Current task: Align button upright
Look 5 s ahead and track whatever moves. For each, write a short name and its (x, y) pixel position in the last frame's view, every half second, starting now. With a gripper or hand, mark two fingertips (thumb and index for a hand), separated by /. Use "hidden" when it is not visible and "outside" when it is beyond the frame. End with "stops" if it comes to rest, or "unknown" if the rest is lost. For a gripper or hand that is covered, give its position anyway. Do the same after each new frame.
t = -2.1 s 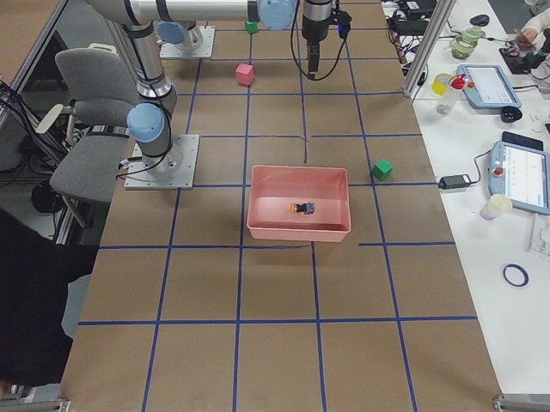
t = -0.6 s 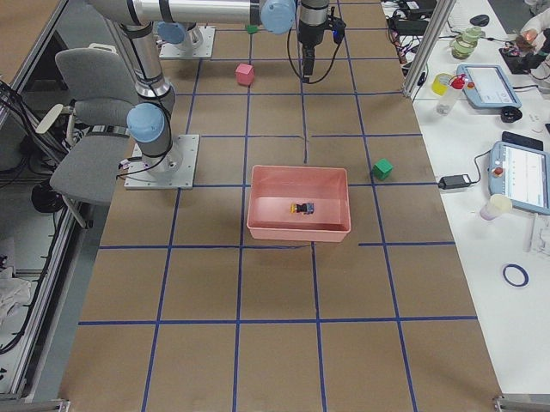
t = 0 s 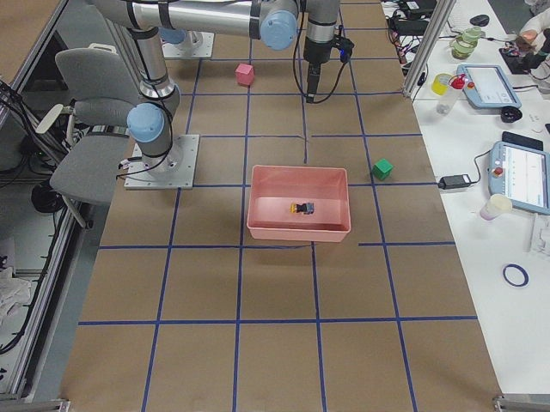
yellow-capped push button: (302, 208) (302, 208) (302, 208) (302, 208) (302, 208) (303, 207) (308, 199) (313, 190) (322, 164) (333, 125) (331, 110)
robot's right gripper: (313, 94)/(311, 109) (322, 138)/(317, 157) (319, 171)/(312, 190) (310, 186)/(302, 205) (303, 196)/(293, 214) (302, 203)/(292, 221) (300, 207)/(294, 218) (306, 197)/(301, 208) (319, 164)/(316, 175) (329, 128)/(328, 138) (330, 105)/(328, 114)

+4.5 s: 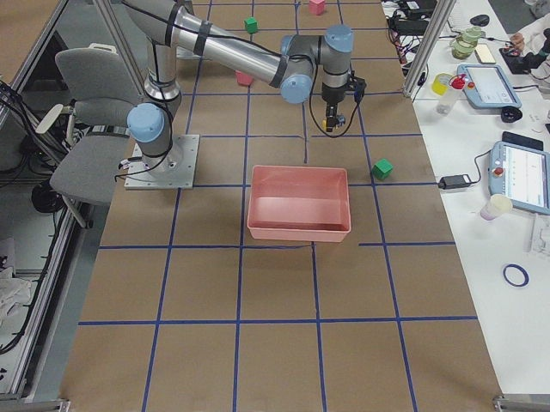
yellow-capped push button: (334, 122) (330, 109) (326, 96) (324, 89) stops
robot's left gripper: outside outside outside outside outside outside outside outside (294, 0)/(297, 11) (294, 33)/(297, 44) (302, 55)/(306, 66)
robot's right gripper: (330, 125)/(329, 135) (330, 104)/(328, 113) (327, 94)/(324, 102) (324, 88)/(320, 96) (324, 85)/(319, 92) (319, 86)/(314, 93) (319, 79)/(312, 90) (319, 77)/(312, 89) (315, 79)/(308, 92) (312, 74)/(305, 88) (309, 67)/(309, 82)

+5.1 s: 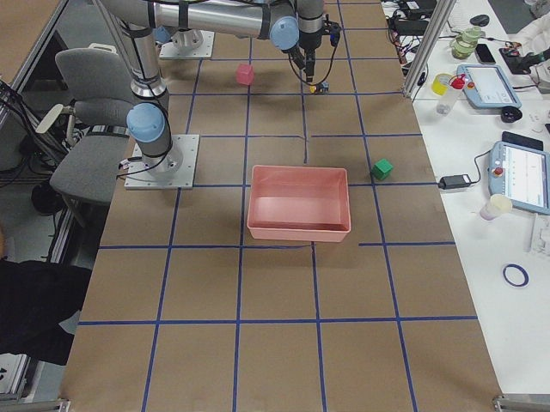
yellow-capped push button: (320, 88) (320, 88) (320, 88) (320, 88) (320, 88) (320, 88) (320, 88) (318, 82) (316, 73) (314, 67) (309, 75)
hand on the left: outside outside outside outside (39, 239)/(45, 239) (39, 226)/(43, 228) (39, 204)/(41, 210) (39, 196)/(41, 203) stops
hand on the right: outside (70, 152)/(70, 160) (65, 173)/(66, 182) (57, 207)/(59, 218) (50, 241)/(52, 253) (64, 234)/(67, 244) (93, 197)/(98, 205) (105, 179)/(111, 185) (110, 169)/(116, 175) (114, 161)/(119, 166) (111, 157)/(117, 164)
robot's left gripper: (304, 58)/(308, 69) (312, 72)/(316, 84) (312, 79)/(316, 91) (313, 81)/(316, 92) (313, 84)/(316, 95) (313, 84)/(316, 94) (315, 85)/(317, 91) (320, 76)/(322, 82) (318, 64)/(320, 70) (309, 61)/(312, 66) (305, 70)/(311, 73)
robot's right gripper: (309, 66)/(309, 82) (305, 65)/(307, 82) (302, 69)/(305, 85) (302, 69)/(305, 86) (302, 67)/(306, 84) (302, 67)/(305, 84) (303, 68)/(307, 84) (303, 71)/(306, 88) (301, 72)/(302, 88) (297, 74)/(297, 92) (297, 74)/(297, 91)

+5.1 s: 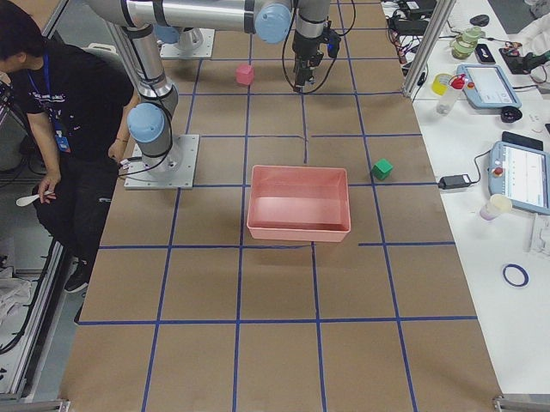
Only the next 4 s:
hand on the left: (40, 197)/(42, 203) (40, 197)/(43, 203) (38, 193)/(45, 200) (28, 182)/(34, 188) (18, 173)/(18, 177) (20, 175)/(11, 178) (10, 190)/(3, 196) (18, 206)/(8, 213) (24, 217)/(13, 225)
hand on the right: (110, 156)/(117, 163) (111, 155)/(118, 164) (89, 151)/(92, 160) (59, 161)/(57, 171) (33, 175)/(28, 187) (24, 177)/(18, 191) (33, 190)/(27, 204) (33, 209)/(28, 222) (33, 222)/(28, 234)
robot's left gripper: (304, 72)/(310, 75) (303, 78)/(309, 81) (302, 79)/(309, 81) (302, 70)/(317, 75) (307, 45)/(320, 51) (301, 12)/(306, 22) outside/(298, 4) outside outside
robot's right gripper: (297, 74)/(296, 91) (297, 75)/(297, 92) (297, 75)/(297, 93) (297, 76)/(297, 94) (297, 77)/(297, 94) (298, 75)/(297, 92) (301, 72)/(302, 89) (310, 73)/(311, 91) (313, 77)/(313, 94)

